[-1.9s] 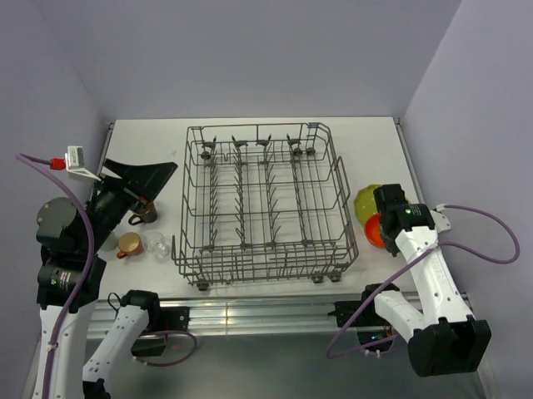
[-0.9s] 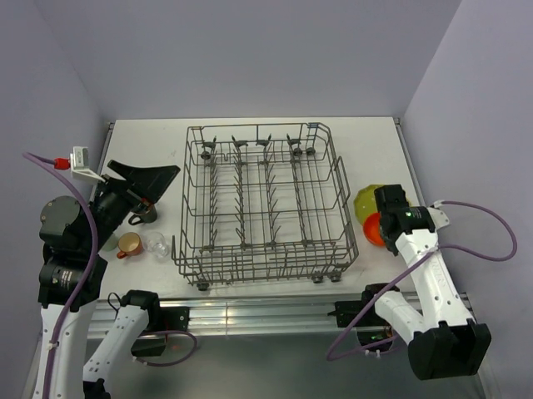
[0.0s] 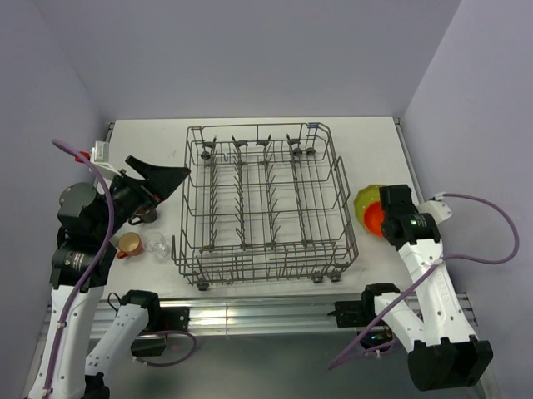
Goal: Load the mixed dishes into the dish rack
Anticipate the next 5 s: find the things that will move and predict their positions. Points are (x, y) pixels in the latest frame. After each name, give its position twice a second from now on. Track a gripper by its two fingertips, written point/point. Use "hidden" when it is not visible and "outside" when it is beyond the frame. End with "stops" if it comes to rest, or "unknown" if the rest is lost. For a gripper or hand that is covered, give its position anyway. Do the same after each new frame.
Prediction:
orange bowl: (381, 219) (368, 232) (368, 223) (376, 199) (375, 161) (357, 131) (318, 121) (297, 127) (286, 133) stops
robot's left gripper: (174, 179)/(188, 168) (176, 178)/(189, 167) (177, 179)/(191, 168) (177, 182)/(192, 171) (177, 186)/(193, 175) (178, 185)/(194, 174) (175, 188)/(192, 176) (163, 189)/(183, 177) (164, 188)/(186, 177) (168, 188)/(189, 178) (170, 187)/(190, 177)
robot's right gripper: (397, 234)/(397, 235) (382, 246)/(383, 247) (381, 244)/(381, 244) (393, 213)/(394, 214) (398, 172)/(399, 173) (377, 136)/(379, 136) (335, 119)/(337, 119) (296, 121)/(297, 120) (295, 130)/(296, 130) stops

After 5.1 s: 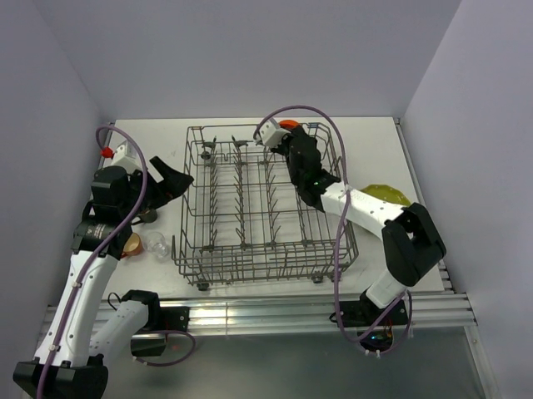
orange bowl: (290, 134) (288, 142) (289, 144) (284, 151) (284, 155) (284, 160) (283, 168) stops
robot's right gripper: (297, 127)/(298, 126) (294, 134)/(295, 133) (293, 136)/(293, 136) (286, 146)/(286, 145) (286, 151)/(286, 150) (286, 155)/(287, 151) (289, 165)/(293, 145) (284, 143)/(298, 123) (288, 118)/(320, 107) (306, 143)/(343, 142) (342, 145)/(377, 155)

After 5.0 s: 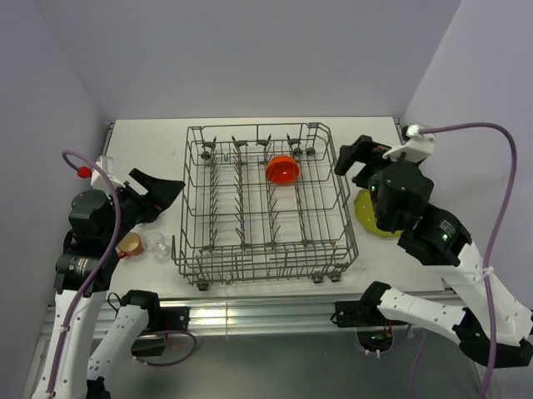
green dotted plate: (382, 210) (382, 210) (382, 210) (382, 210) (382, 210) (382, 210) (382, 210) (381, 207) (381, 206) (380, 200) (381, 202)
robot's left gripper: (167, 195)/(182, 182) (171, 197)/(186, 185) (172, 198)/(187, 185) (177, 197)/(192, 185) (179, 197)/(195, 185) (181, 197)/(197, 184) (183, 196)/(199, 184) (184, 196)/(200, 184) (186, 197)/(201, 185) (186, 197)/(201, 185) (185, 191)/(199, 181)
robot's right gripper: (342, 145)/(377, 156) (394, 161)/(424, 184) (388, 194)/(413, 216) (393, 215)/(407, 241) (389, 222)/(399, 246) (387, 222)/(395, 243) (388, 218)/(396, 239) (389, 216)/(396, 233) (392, 223)/(396, 233) (392, 224)/(392, 224) (399, 222)/(399, 222)

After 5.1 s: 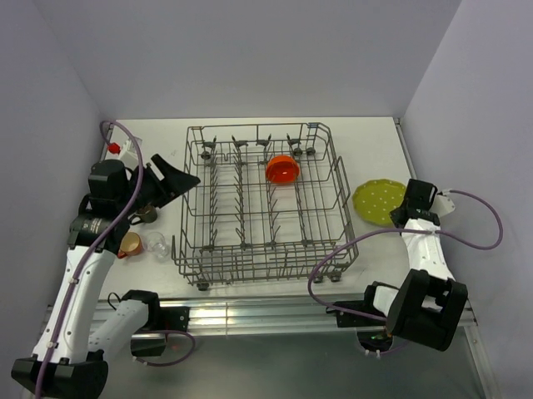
green dotted plate: (381, 202) (386, 195) (397, 175) (404, 161) (393, 150) (360, 152) (328, 155) (311, 155) (293, 163) (273, 186) (265, 207)
robot's left gripper: (185, 188)/(198, 179) (208, 172)/(222, 165) (233, 167)/(249, 162) (249, 173)/(266, 168) (266, 168)/(281, 163) (281, 159)/(293, 153) (287, 158)/(299, 151) (290, 154)/(293, 152) (265, 166)/(269, 165) (246, 179)/(249, 179) (241, 199)/(243, 200)
robot's right gripper: (400, 222)/(400, 222) (404, 215)/(404, 215) (416, 198)/(416, 198) (425, 187)/(425, 187) (412, 176)/(412, 176) (382, 172)/(382, 172) (357, 174)/(357, 174) (345, 170)/(345, 170) (313, 158)/(331, 165) (284, 159)/(305, 154) (277, 184)/(283, 173)

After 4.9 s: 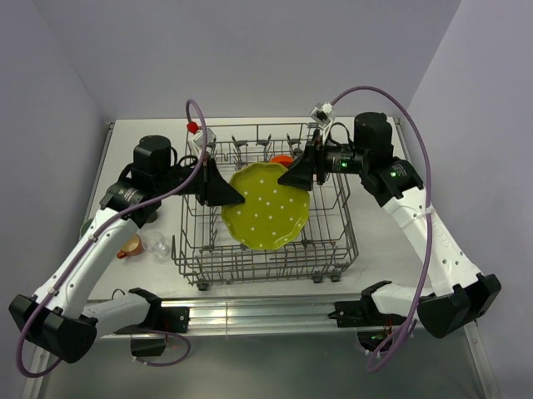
green dotted plate: (266, 205) (262, 218) (259, 220) (266, 201) (277, 160) (293, 178) (289, 187) (290, 188) (283, 189) stops
robot's left gripper: (241, 197)/(244, 198) (240, 205)/(242, 207) (234, 201)/(241, 209) (172, 172)/(198, 171) (167, 178)/(192, 174) (178, 188)/(202, 187) (178, 190)/(203, 190) (179, 193)/(203, 193) (178, 193)/(203, 193) (176, 195)/(201, 192) (135, 182)/(164, 164)
robot's right gripper: (278, 180)/(285, 170) (269, 208)/(270, 205) (267, 217)/(268, 213) (273, 190)/(277, 185) (284, 150)/(289, 144) (293, 176)/(295, 169) (289, 183)/(289, 176) (289, 189)/(288, 182) (280, 184)/(279, 177) (282, 177)/(282, 148) (269, 126)/(292, 102)

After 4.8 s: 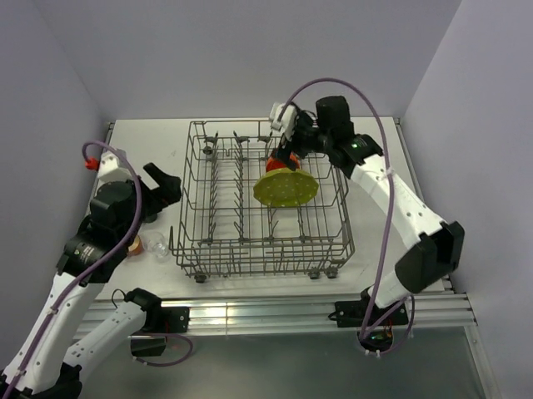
dark mug: (144, 210) (144, 210) (144, 210) (144, 210) (144, 210) (142, 207) (137, 189) (163, 161) (191, 146) (203, 155) (213, 163)
robot's left gripper: (150, 190)/(178, 178) (110, 180)/(136, 157) (113, 192)/(132, 174) (130, 204)/(138, 197) (128, 211)/(138, 203) (133, 217)/(139, 212) (132, 205)/(134, 204) (137, 133)/(138, 131) (198, 149)/(198, 148) (210, 160)/(209, 159) (219, 163)/(218, 162)
robot's right gripper: (272, 157)/(283, 127) (260, 127)/(286, 117) (257, 146)/(282, 134) (280, 143)/(306, 127) (276, 146)/(303, 130) (275, 148)/(303, 133) (263, 151)/(290, 136) (242, 158)/(262, 145) (230, 167)/(233, 153) (229, 166)/(230, 149) (213, 170)/(212, 155)

